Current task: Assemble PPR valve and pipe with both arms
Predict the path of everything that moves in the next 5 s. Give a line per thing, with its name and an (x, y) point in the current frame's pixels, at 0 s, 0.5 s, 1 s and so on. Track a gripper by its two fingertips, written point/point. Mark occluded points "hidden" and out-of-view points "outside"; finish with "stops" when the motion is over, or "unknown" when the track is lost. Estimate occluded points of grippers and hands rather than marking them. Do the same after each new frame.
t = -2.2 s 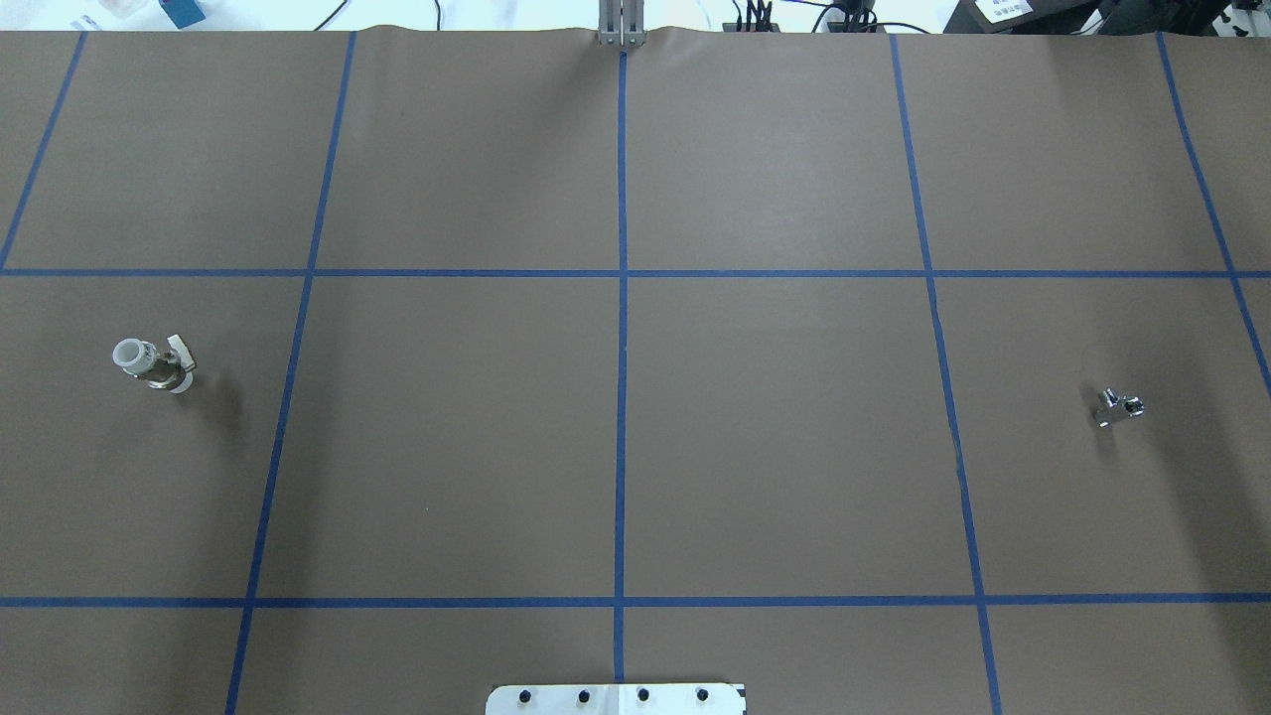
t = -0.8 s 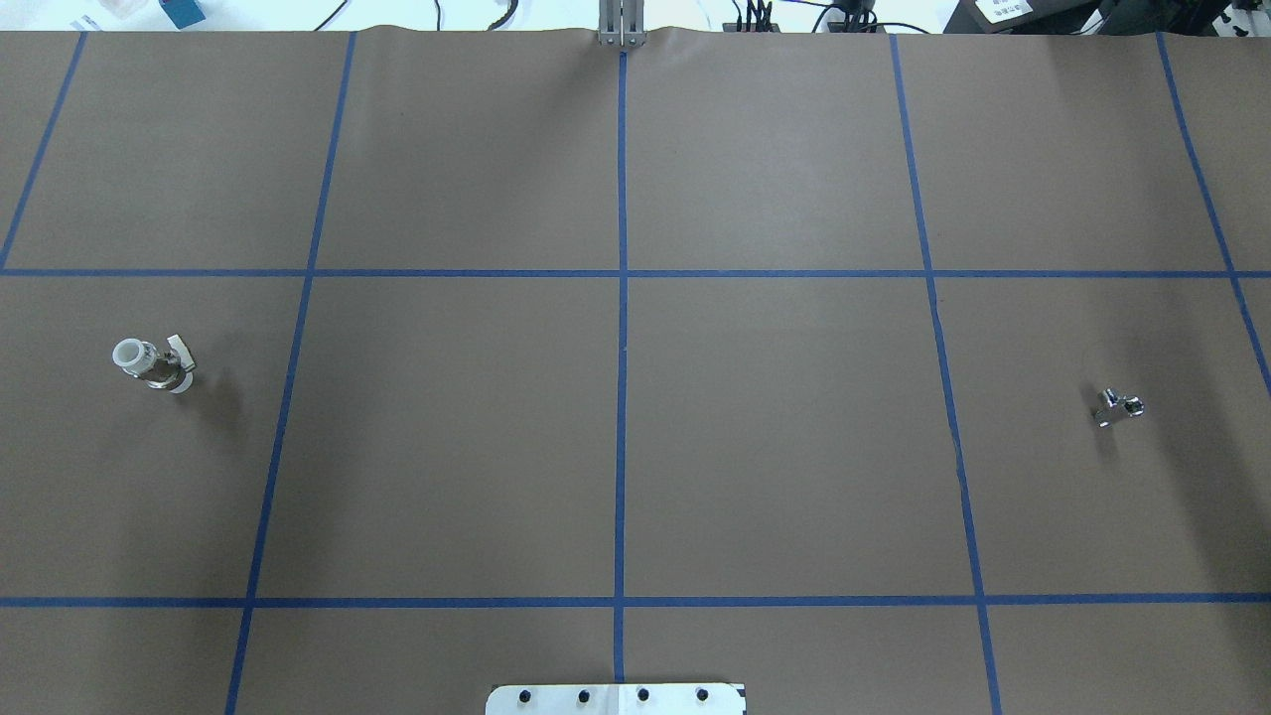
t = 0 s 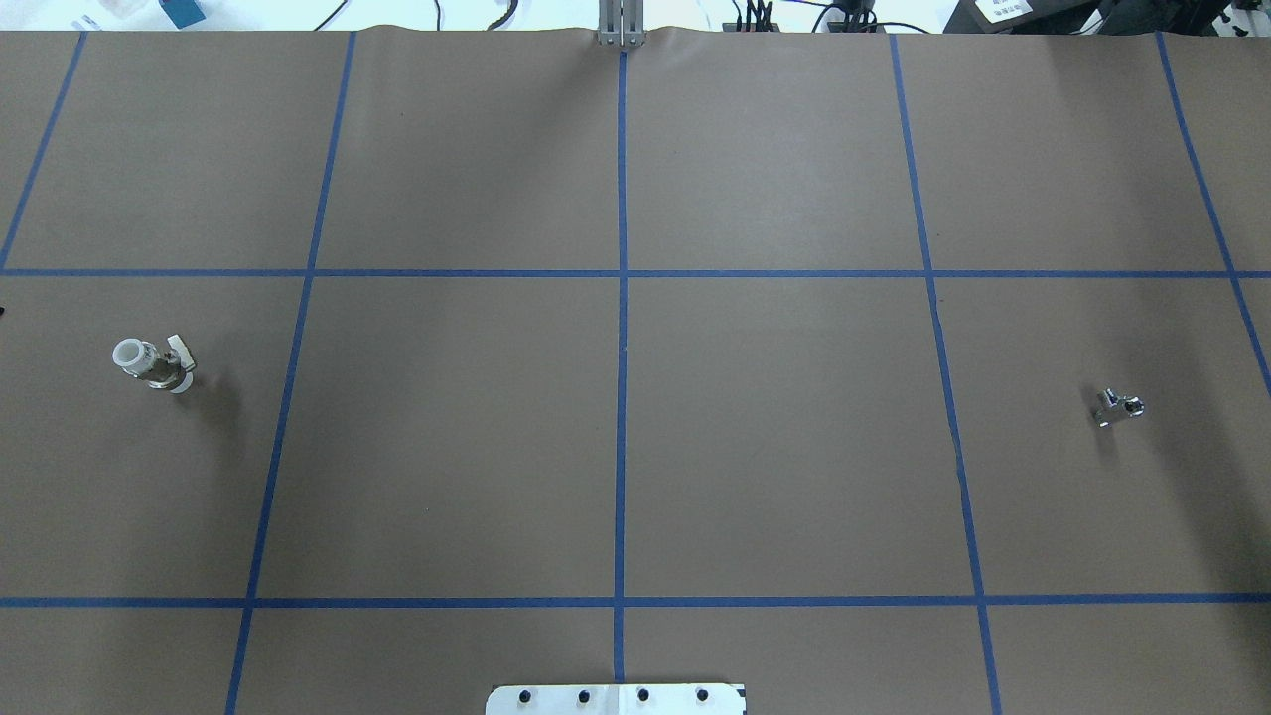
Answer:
white PPR valve: (155, 363) (155, 363) (155, 363) (155, 363) (157, 364) (183, 358) (265, 347) (412, 350) (559, 354) (623, 354) (627, 352)
robot's left gripper: outside/(3, 322) (74, 332)/(132, 371) (127, 333)/(182, 371) (132, 340)/(186, 378) (147, 352)/(182, 378) (162, 353)/(188, 372) (246, 338)/(279, 345) (434, 363)/(473, 356) (576, 361)/(613, 349) (612, 351)/(648, 339) (611, 350)/(647, 340)

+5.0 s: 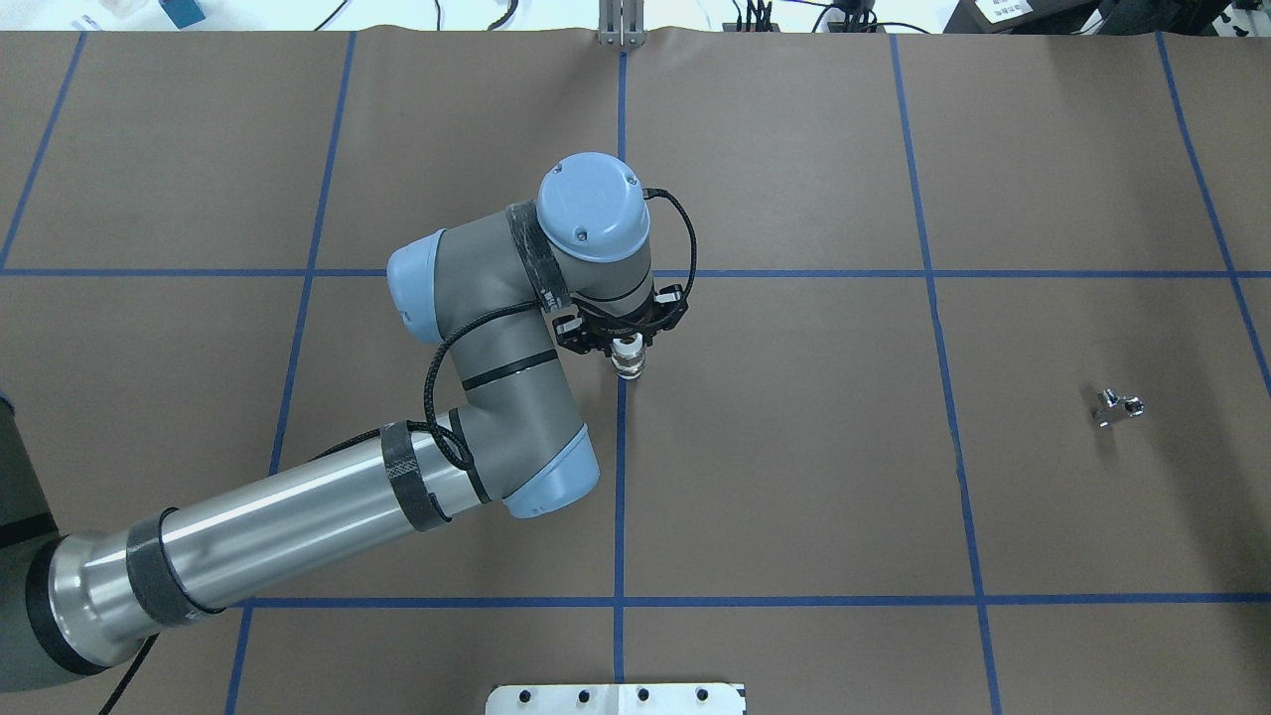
robot's left gripper: (611, 350)/(646, 340) (594, 347)/(658, 334) (562, 333)/(641, 324) (313, 310)/(400, 329) outside/(16, 275) outside outside stops
robot's right gripper: outside outside outside outside (1198, 338)/(1269, 336) (1116, 393)/(1186, 379) (1106, 416)/(1173, 398) (1093, 407)/(1145, 393) (1091, 405)/(1137, 392) (1096, 408)/(1137, 397) (1100, 404)/(1119, 398)

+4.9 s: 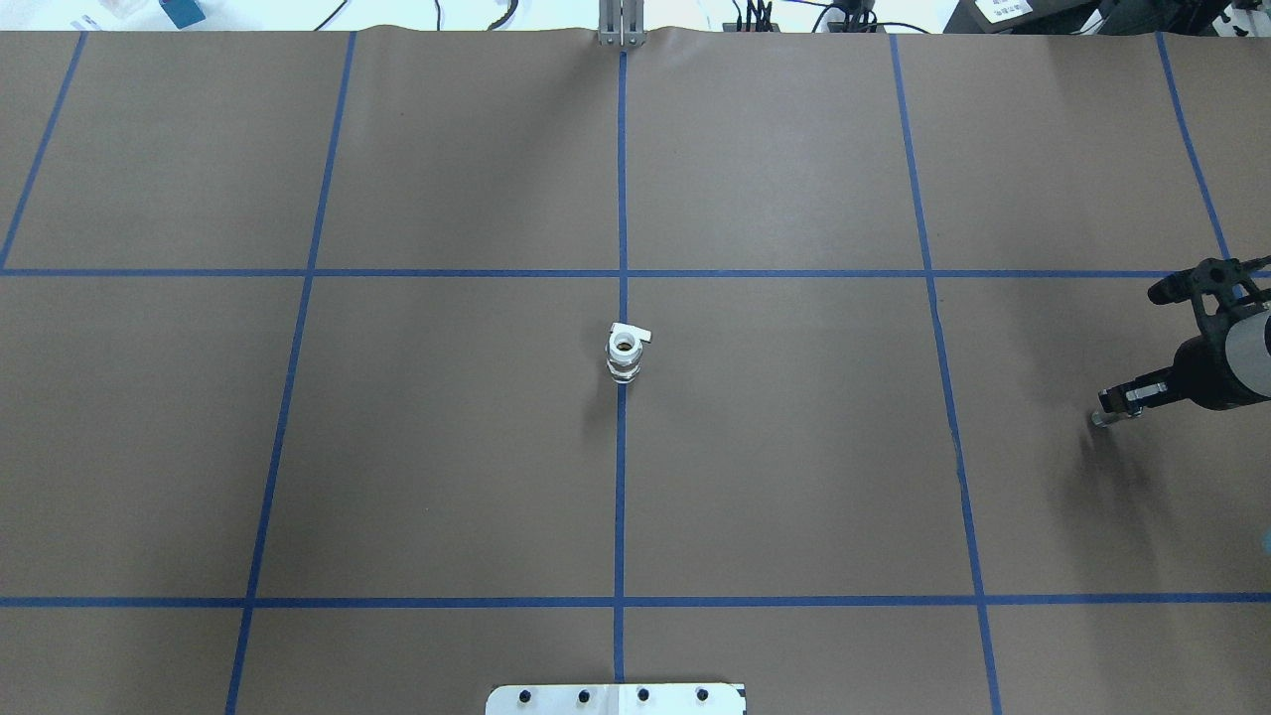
chrome pipe fitting: (1112, 407) (1084, 389) (992, 335) (838, 301) (700, 301) (636, 301) (628, 308) (626, 321) (626, 326) stops
robot's right gripper: (1101, 405)/(1121, 399) (1078, 392)/(1098, 386) (979, 323)/(1001, 320) (821, 289)/(847, 291) (673, 290)/(700, 296) (616, 286)/(642, 293) (617, 293)/(639, 305) (615, 296)/(634, 312) (620, 300)/(639, 316) (620, 306)/(639, 322) (621, 312)/(640, 327)

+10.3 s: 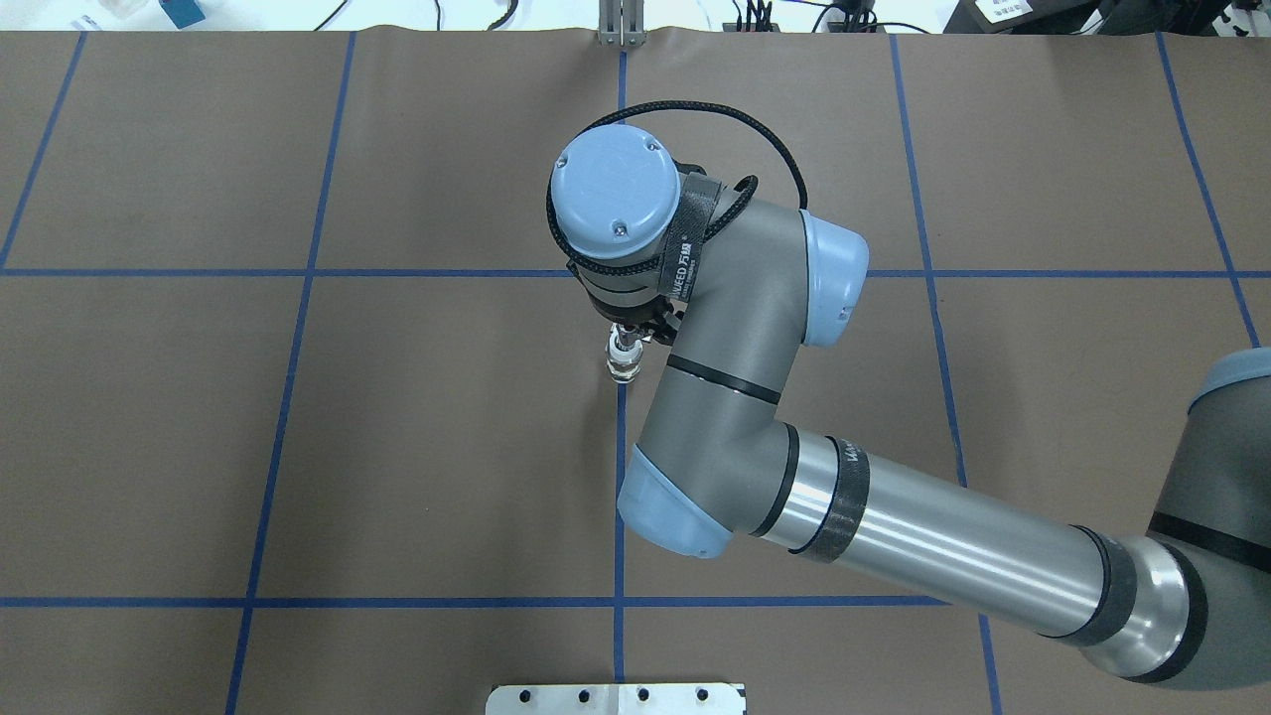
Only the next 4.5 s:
robot's right gripper: (625, 314)/(644, 328) (624, 315)/(644, 329) (622, 315)/(644, 330) (621, 315)/(644, 330) (616, 293)/(674, 324) (770, 215)/(855, 242) (1018, 198)/(1113, 198) (1269, 249)/outside outside outside

